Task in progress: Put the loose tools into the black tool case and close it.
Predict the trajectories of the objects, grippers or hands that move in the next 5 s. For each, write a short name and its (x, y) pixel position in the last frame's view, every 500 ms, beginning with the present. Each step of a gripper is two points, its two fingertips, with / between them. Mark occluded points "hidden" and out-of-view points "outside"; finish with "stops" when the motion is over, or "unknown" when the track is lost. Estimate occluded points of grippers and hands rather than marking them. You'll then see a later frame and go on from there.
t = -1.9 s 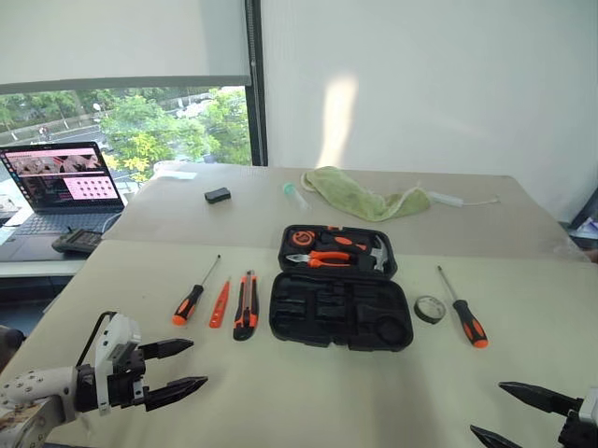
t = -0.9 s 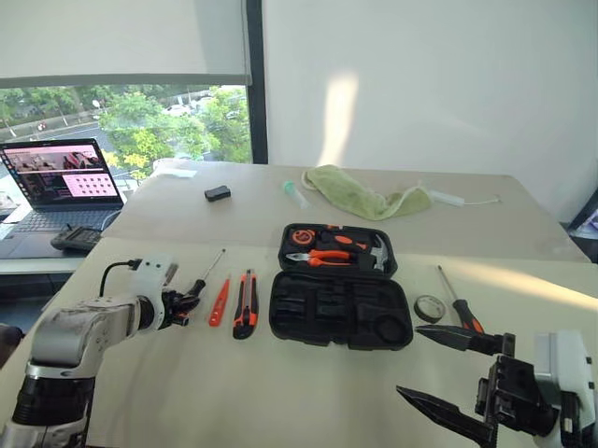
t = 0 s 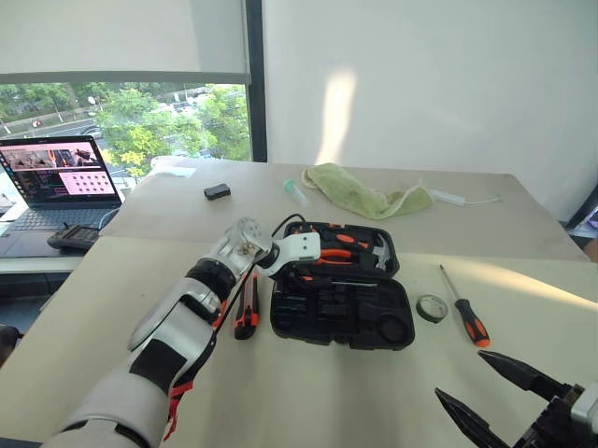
black and orange screwdriver: (466, 314) (468, 314) (470, 314) (467, 315) (466, 314) (465, 313) (468, 313) (456, 327) (455, 330) (421, 317) (378, 302)
black tape roll: (432, 309) (433, 309) (435, 309) (432, 310) (432, 309) (433, 308) (447, 309) (440, 323) (423, 327) stops
left gripper: (306, 274)/(304, 285) (305, 271)/(302, 282) (325, 269)/(320, 279) (333, 277)/(330, 286) (324, 279)/(330, 309) (312, 289)/(326, 337) (309, 295)/(318, 341) (308, 289)/(318, 333) (308, 284)/(319, 326) (289, 285)/(300, 325) (264, 287)/(277, 324)
right gripper: (477, 351)/(435, 388) (474, 351)/(431, 390) (469, 343)/(427, 383) (469, 310)/(423, 339) (456, 299)/(433, 313) (446, 293)/(441, 300) (454, 302)/(452, 310) (448, 318)/(444, 324) (465, 332)/(448, 346) (436, 319)/(421, 335) (394, 301)/(386, 315)

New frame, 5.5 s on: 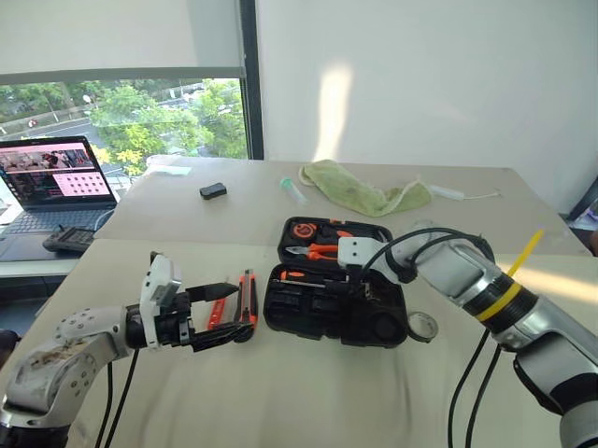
black tool case: (335, 283) (337, 284) (341, 286) (342, 287) (341, 287) (340, 288) (333, 294) (333, 297) (335, 297) (339, 297) (343, 297)
black and orange screwdriver: (315, 279) (316, 282) (318, 285) (318, 287) (318, 287) (317, 286) (312, 292) (312, 294) (313, 294) (317, 294) (321, 293)
black and orange screwdriver: (335, 287) (345, 290) (358, 294) (362, 295) (361, 296) (358, 297) (353, 304) (353, 307) (356, 308) (360, 309) (363, 310)
orange voltage tester pen: (218, 306) (216, 306) (215, 306) (213, 306) (213, 306) (215, 305) (210, 310) (212, 309) (213, 308) (212, 304) (312, 300)
left gripper: (239, 288)/(254, 324) (243, 290)/(258, 327) (247, 291)/(260, 331) (248, 296)/(260, 337) (241, 304)/(254, 345) (243, 293)/(258, 333) (240, 292)/(255, 330) (209, 299)/(238, 300) (209, 301)/(240, 294) (210, 305)/(220, 305) (303, 295)/(305, 306)
right gripper: (351, 283)/(350, 295) (364, 286)/(364, 298) (379, 290)/(379, 302) (382, 291)/(382, 303) (377, 291)/(378, 303) (358, 287)/(363, 312) (340, 298)/(337, 326) (345, 281)/(335, 308) (369, 282)/(355, 329) (384, 300)/(371, 354) (402, 307)/(382, 357)

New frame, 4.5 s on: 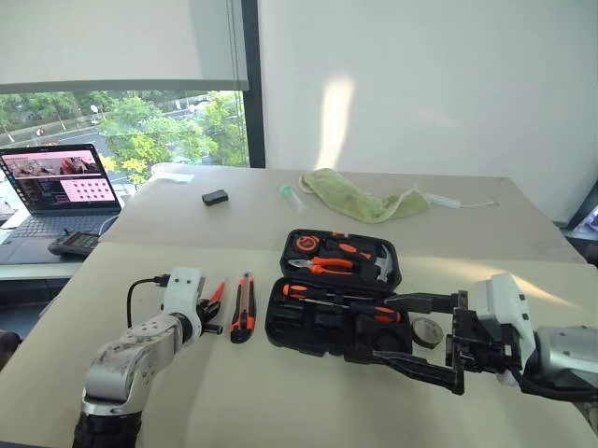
black tool case: (339, 297) (343, 297) (343, 297) (346, 297) (347, 297) (347, 297) (347, 297) (344, 301) (341, 304) (326, 308) (330, 310)
black and orange screwdriver: (317, 294) (321, 293) (322, 293) (324, 293) (324, 293) (324, 293) (324, 293) (321, 297) (319, 301) (305, 304) (307, 305)
black and orange screwdriver: (360, 309) (363, 310) (364, 310) (366, 310) (367, 310) (367, 310) (367, 310) (364, 313) (362, 316) (348, 319) (353, 322)
orange voltage tester pen: (212, 304) (312, 300) (312, 303) (314, 305) (318, 307) (315, 307) (316, 307) (313, 312) (309, 316) (297, 320) (299, 321)
orange and black utility knife: (244, 308) (248, 306) (248, 306) (250, 306) (250, 306) (250, 306) (250, 306) (250, 312) (248, 317) (236, 321) (238, 319)
left gripper: (210, 305)/(220, 305) (303, 295)/(305, 306) (301, 297)/(300, 308) (302, 299)/(298, 309) (306, 301)/(303, 311) (317, 272)/(314, 278) (318, 299)/(315, 304) (322, 298)/(318, 305) (320, 302)/(314, 310) (306, 305)/(301, 313) (304, 301)/(300, 307)
right gripper: (384, 300)/(371, 354) (402, 307)/(382, 357) (425, 321)/(401, 371) (445, 331)/(418, 381) (444, 331)/(418, 382) (448, 331)/(420, 381) (449, 328)/(420, 375) (449, 328)/(420, 375) (448, 324)/(419, 371) (442, 321)/(415, 368) (439, 317)/(413, 363)

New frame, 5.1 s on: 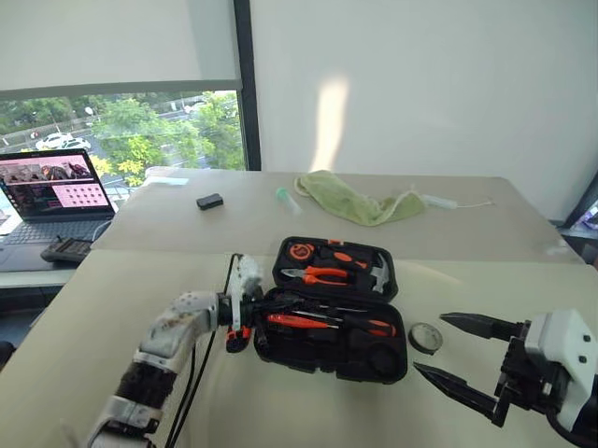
orange and black utility knife: (240, 317) (242, 316) (243, 317) (243, 318) (236, 318) (241, 315) (249, 312) (252, 312) (295, 309) (313, 337) (314, 341)
left gripper: (305, 299)/(302, 304) (305, 315)/(302, 319) (300, 316)/(297, 321) (298, 313)/(294, 317) (285, 304)/(282, 310) (235, 273)/(253, 279) (235, 315)/(253, 312) (246, 313)/(263, 318) (289, 303)/(298, 324) (299, 330)/(301, 349) (301, 327)/(295, 343)
right gripper: (439, 316)/(413, 362) (435, 317)/(410, 365) (439, 320)/(413, 367) (436, 318)/(411, 366) (433, 319)/(407, 367) (420, 314)/(398, 360) (418, 314)/(397, 362) (420, 316)/(399, 364) (422, 315)/(402, 363) (429, 321)/(407, 369) (436, 328)/(411, 377)

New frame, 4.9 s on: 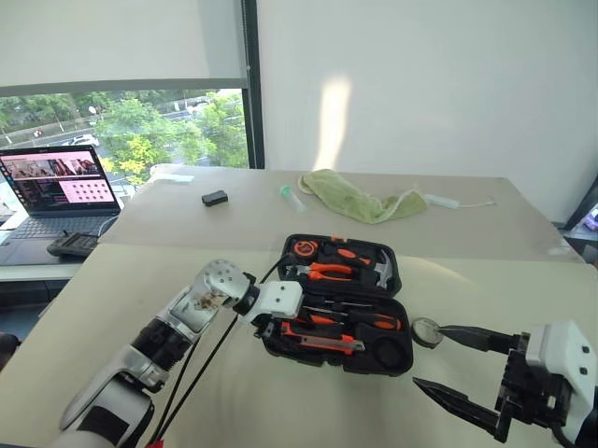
black tape roll: (426, 333) (432, 335) (432, 336) (430, 334) (430, 332) (408, 333) (395, 346) (396, 353) (391, 352) (385, 348) (381, 362)
left gripper: (297, 329)/(291, 347) (316, 320)/(315, 328) (315, 329)/(309, 336) (308, 313)/(307, 351) (300, 308)/(306, 357) (293, 308)/(303, 354) (290, 305)/(301, 350) (277, 273)/(296, 300) (268, 247)/(290, 255) (277, 248)/(287, 256) (286, 242)/(290, 248)
right gripper: (436, 329)/(412, 378) (433, 326)/(407, 374) (447, 308)/(414, 340) (444, 323)/(421, 350) (438, 327)/(426, 346) (412, 329)/(403, 344) (399, 342)/(392, 358) (396, 300)/(386, 314) (399, 258)/(384, 269) (396, 255)/(391, 263) (392, 249)/(390, 255)

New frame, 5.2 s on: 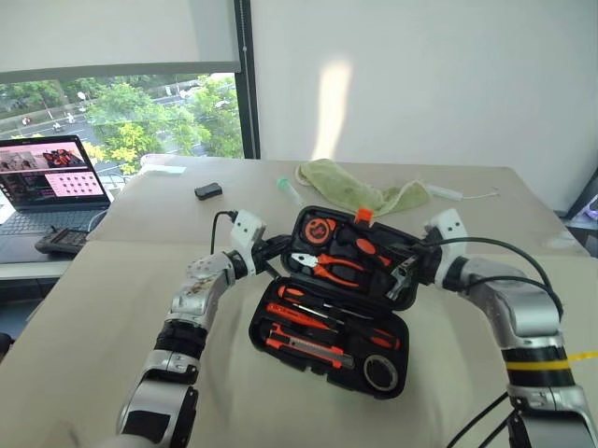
black tool case: (338, 301) (338, 304) (338, 289) (340, 269) (334, 281) (324, 315) (318, 331) (314, 310) (311, 290) stops
black and orange screwdriver: (315, 302) (313, 303) (313, 293) (314, 281) hidden hidden hidden hidden hidden hidden hidden
black and orange screwdriver: (360, 329) (357, 332) (355, 318) (356, 300) hidden hidden hidden hidden hidden hidden hidden
orange voltage tester pen: (299, 318) (297, 319) (299, 308) (303, 296) hidden hidden hidden hidden hidden hidden hidden
orange and black utility knife: (306, 346) (303, 347) (305, 336) (311, 321) hidden hidden hidden hidden hidden hidden hidden
black tape roll: (380, 372) (377, 377) (377, 359) (381, 336) hidden hidden hidden hidden hidden hidden hidden
left gripper: (291, 237)/(292, 243) (291, 239)/(292, 244) (287, 231)/(288, 236) (283, 221)/(284, 228) (265, 234)/(266, 240) (245, 260)/(247, 265) (246, 273)/(248, 280) (264, 281)/(268, 301) (283, 289)/(288, 322) (288, 290)/(294, 326) (289, 290)/(295, 327)
right gripper: (391, 245)/(388, 252) (411, 287)/(405, 292) (415, 272)/(410, 277) (413, 251)/(409, 256) (402, 286)/(399, 291) (388, 361)/(386, 367) (366, 370)/(361, 377) (362, 339)/(349, 352) (358, 309)/(338, 328) (352, 306)/(335, 322) (349, 310)/(335, 321)

